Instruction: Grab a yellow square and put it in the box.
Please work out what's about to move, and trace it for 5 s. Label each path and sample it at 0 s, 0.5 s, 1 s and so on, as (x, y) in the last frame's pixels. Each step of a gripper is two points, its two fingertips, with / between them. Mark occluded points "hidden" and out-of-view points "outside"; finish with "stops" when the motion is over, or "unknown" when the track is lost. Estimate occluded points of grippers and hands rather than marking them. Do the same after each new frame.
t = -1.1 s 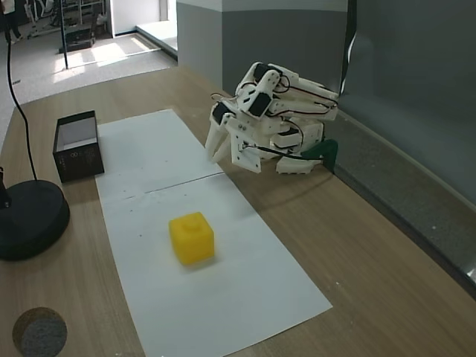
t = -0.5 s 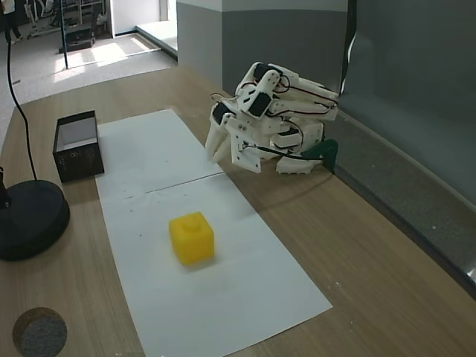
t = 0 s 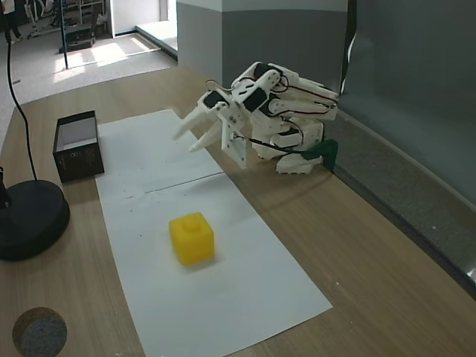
yellow cube: (192, 238) (192, 238) (192, 238) (192, 238) (192, 238) (192, 237) (193, 235) (176, 216) (120, 145) (80, 95) (78, 126)
gripper: (189, 152)/(177, 142) (218, 136)/(200, 118) (212, 186)/(181, 195) (216, 205)/(186, 222) (213, 221)/(184, 242) (200, 214)/(166, 234) (207, 216)/(174, 240) (204, 218)/(189, 229) (107, 125)/(88, 121) (95, 97)/(83, 90) (94, 115)/(78, 106)

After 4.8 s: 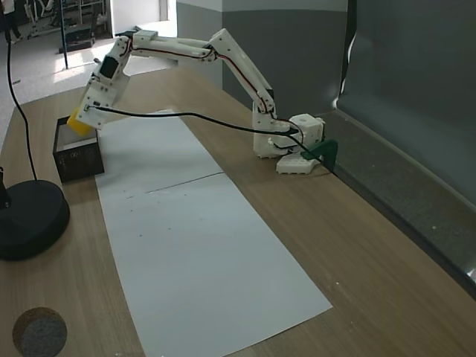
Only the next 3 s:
yellow cube: (81, 121) (73, 134) stops
gripper: (94, 116)/(82, 109) (96, 118)/(78, 108) (107, 92)/(107, 92) (166, 62)/(166, 62) (215, 76)/(215, 76) (214, 75)/(214, 75) (185, 140)/(185, 140)

